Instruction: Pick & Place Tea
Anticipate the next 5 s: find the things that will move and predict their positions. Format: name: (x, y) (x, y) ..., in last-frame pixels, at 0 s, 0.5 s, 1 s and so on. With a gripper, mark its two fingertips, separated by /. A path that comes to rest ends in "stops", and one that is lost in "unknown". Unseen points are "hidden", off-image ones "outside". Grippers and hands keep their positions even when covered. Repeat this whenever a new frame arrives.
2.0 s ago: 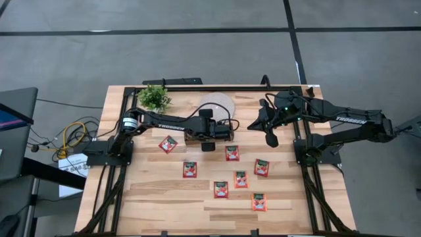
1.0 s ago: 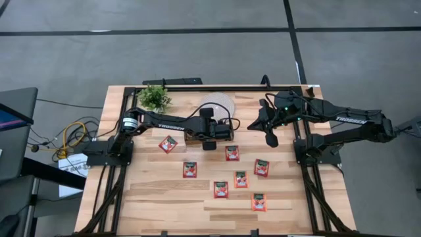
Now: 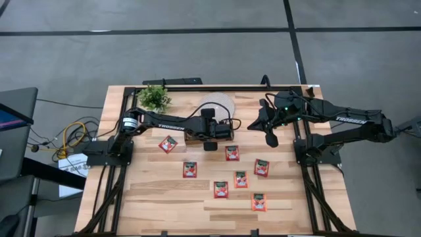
robot's left gripper: (212, 127)/(212, 127) (211, 113)/(211, 113) (201, 139)/(201, 139) (204, 158)/(204, 158) (208, 167)/(208, 167) (196, 165)/(196, 165) (184, 156)/(184, 156) (167, 154)/(167, 154) (157, 150)/(157, 150) stops
robot's right gripper: (247, 129)/(247, 129) (247, 129)/(247, 129) (247, 128)/(247, 128) (247, 128)/(247, 128) (247, 128)/(247, 128) (247, 132)/(247, 132) (249, 166)/(249, 166) (244, 169)/(244, 168) (243, 173)/(243, 166) (240, 174)/(240, 167) (240, 174)/(240, 169)

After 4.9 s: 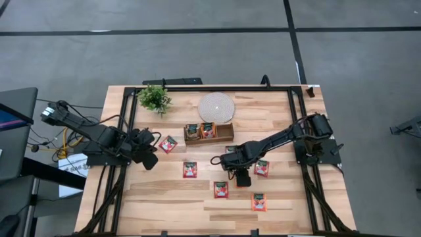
robot's right gripper: (240, 174)/(239, 168) (240, 172)/(240, 169) (241, 170)/(241, 170) (239, 169)/(239, 169) (242, 172)/(241, 171) (239, 173)/(238, 168) (238, 171)/(236, 167) (238, 172)/(237, 168) (242, 172)/(240, 168) (239, 170)/(238, 170) (234, 167)/(234, 167)

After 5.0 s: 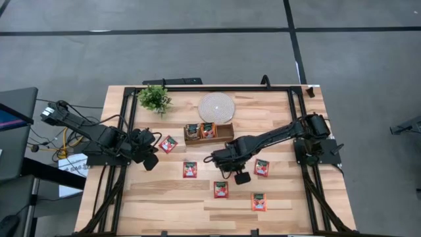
robot's right gripper: (234, 167)/(234, 167) (218, 134)/(218, 134) (212, 126)/(212, 126) (211, 127)/(211, 127) (211, 128)/(211, 128) (210, 129)/(210, 129) (211, 130)/(211, 130) (209, 131)/(209, 130) (221, 137)/(221, 132) (262, 179)/(260, 175) (259, 194)/(258, 190)

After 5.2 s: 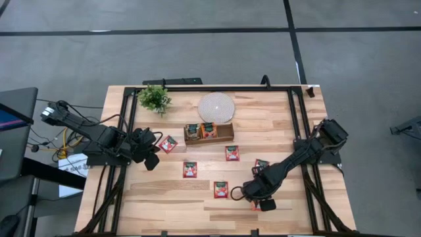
orange tea bag: (259, 202) (259, 201) (255, 196) (250, 189) (243, 175) (222, 140) (216, 129) (209, 131) (208, 131) hidden hidden
robot's right gripper: (261, 195)/(260, 190) (260, 193)/(259, 189) (258, 188)/(258, 188) (255, 183)/(255, 183) (246, 172)/(246, 172) (228, 136)/(228, 136) (217, 124)/(217, 124) (213, 124)/(213, 124) (212, 125)/(212, 125) (211, 127)/(211, 127) (212, 131)/(211, 127)

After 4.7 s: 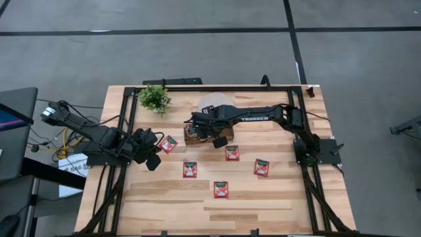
robot's left gripper: (162, 150)/(162, 150) (162, 150)/(162, 150) (163, 150)/(163, 150) (165, 144)/(165, 144) (169, 137)/(169, 137) (175, 137)/(175, 137) (174, 139)/(174, 139) (175, 137)/(175, 137) (177, 138)/(177, 138) (177, 138)/(178, 140) (173, 132)/(173, 140)
robot's right gripper: (211, 129)/(211, 128) (218, 131)/(217, 127) (229, 131)/(228, 126) (241, 125)/(242, 121) (242, 140)/(243, 136) (239, 139)/(240, 134) stops

